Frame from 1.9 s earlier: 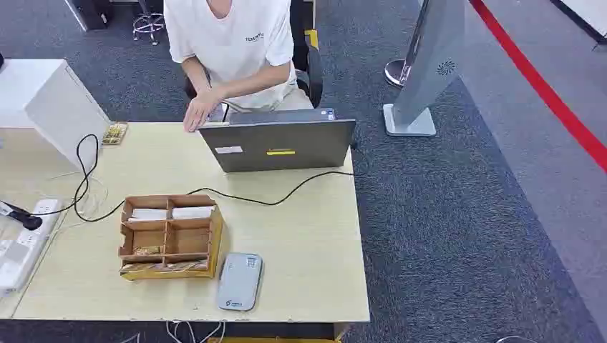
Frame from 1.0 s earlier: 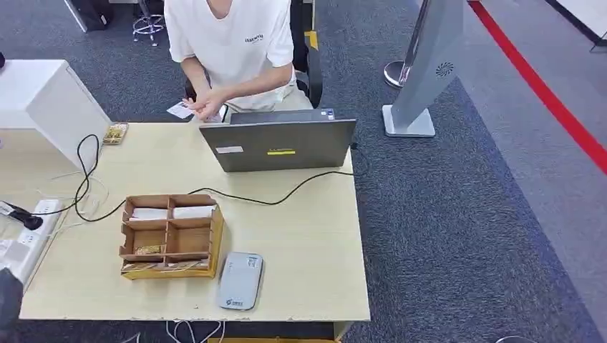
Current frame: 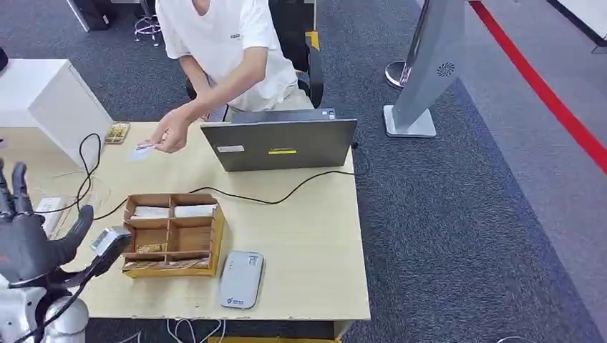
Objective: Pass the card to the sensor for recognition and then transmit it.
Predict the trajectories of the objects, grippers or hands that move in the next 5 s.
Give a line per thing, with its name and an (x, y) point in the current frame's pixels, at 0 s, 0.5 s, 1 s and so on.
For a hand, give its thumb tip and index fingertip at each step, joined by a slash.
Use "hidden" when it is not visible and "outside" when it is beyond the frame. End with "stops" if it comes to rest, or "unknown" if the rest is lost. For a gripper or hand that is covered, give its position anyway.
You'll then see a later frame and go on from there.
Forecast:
white ID card: (141, 152) (83, 182) (74, 188) (78, 190) (82, 190) (83, 190) (85, 190) (91, 188) (105, 186) (119, 183) (176, 181)
robot hand: (87, 208)/(21, 164) (80, 195)/(39, 139) (83, 193)/(53, 142) (87, 194)/(66, 152) (91, 194)/(78, 161) (90, 195)/(84, 172) (90, 196)/(88, 179) (95, 195)/(94, 178) (107, 192)/(107, 175) (119, 190)/(120, 172) (175, 188)/(177, 171)
human hand on the right: (149, 143)/(156, 148) (95, 169)/(100, 175) (89, 178)/(92, 184) (96, 183)/(96, 188) (107, 175)/(105, 180) (137, 119)/(137, 126) (172, 62)/(172, 66) (202, 26)/(196, 25) (208, 23)/(199, 25) (214, 21)/(202, 26) (218, 17)/(201, 20)

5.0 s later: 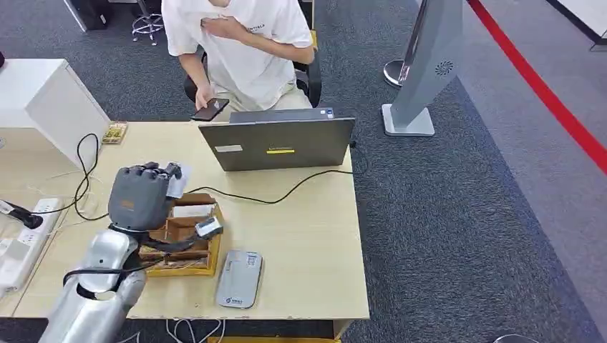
white ID card: (176, 181) (241, 197) (258, 228) (260, 260) (245, 281) (241, 282) (239, 280) (237, 275) stops
robot hand: (175, 188)/(177, 171) (236, 203)/(244, 192) (254, 233)/(262, 223) (256, 262)/(264, 252) (242, 280)/(249, 270) (239, 281)/(246, 272) (237, 279)/(243, 270) (234, 274)/(241, 265) stops
human hand on the right: (218, 17)/(201, 20) (213, 23)/(199, 27) (212, 33)/(202, 32) (210, 39)/(203, 36) (209, 39)/(201, 39) stops

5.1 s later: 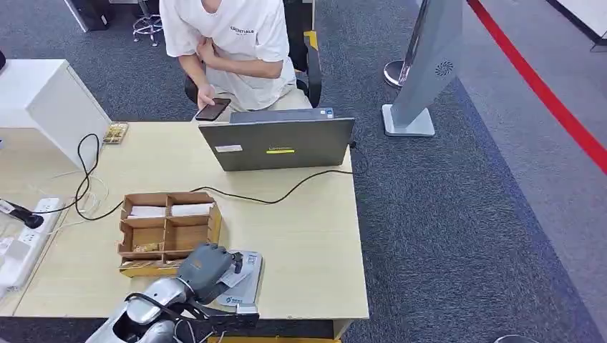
white ID card: (235, 271) (243, 255) (248, 240) (198, 191) (117, 119) (85, 111) (103, 120) (180, 144) (183, 145) stops
robot hand: (230, 272)/(239, 262) (237, 263)/(246, 252) (240, 254)/(250, 243) (194, 204)/(201, 191) (113, 128)/(116, 110) (80, 122)/(80, 97) (78, 134)/(76, 95) (97, 143)/(95, 87) (131, 200)/(132, 144) (165, 257)/(168, 202) (174, 286)/(181, 232)
human hand on the left: (213, 103)/(200, 111) (209, 105)/(200, 111) (204, 106)/(201, 112) (203, 105)/(201, 112) (203, 106)/(199, 112) (202, 108)/(198, 113) (202, 107)/(199, 113) (203, 105)/(199, 113) stops
human hand on the right: (209, 39)/(199, 41) (209, 39)/(200, 41) (205, 49)/(197, 52) (187, 94)/(178, 100) (148, 114)/(136, 114) (91, 106)/(81, 98) (105, 113)/(96, 108) (182, 129)/(176, 137) (217, 123)/(216, 131) (252, 118)/(255, 126) (266, 116)/(270, 123)

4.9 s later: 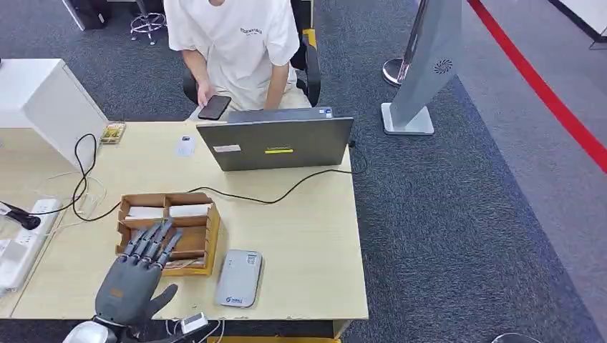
robot hand: (175, 286)/(181, 231) (174, 287)/(183, 233) (177, 284)/(185, 231) (180, 281)/(188, 226) (179, 279)/(186, 225) (180, 279)/(186, 225) (179, 280)/(186, 225) (178, 280)/(184, 226) (179, 274)/(181, 242) (178, 268)/(179, 256) (177, 266)/(178, 257)

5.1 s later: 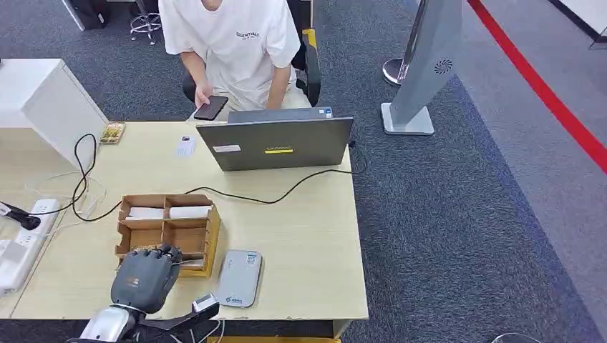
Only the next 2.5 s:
cardboard organizer box: (168, 236) (165, 231) (165, 225) stops
small gold card: hidden (168, 245) (160, 172) (157, 127) (163, 124) (170, 121)
robot hand: (177, 265)/(178, 257) (168, 248)/(170, 236) (155, 173)/(160, 159) (152, 129)/(158, 111) (164, 132)/(169, 106) (176, 135)/(179, 101)
human hand on the right: (267, 116)/(270, 123) (235, 99)/(240, 111) (187, 113)/(183, 100) (161, 120)/(153, 95) (169, 117)/(162, 98) (177, 115)/(172, 101)

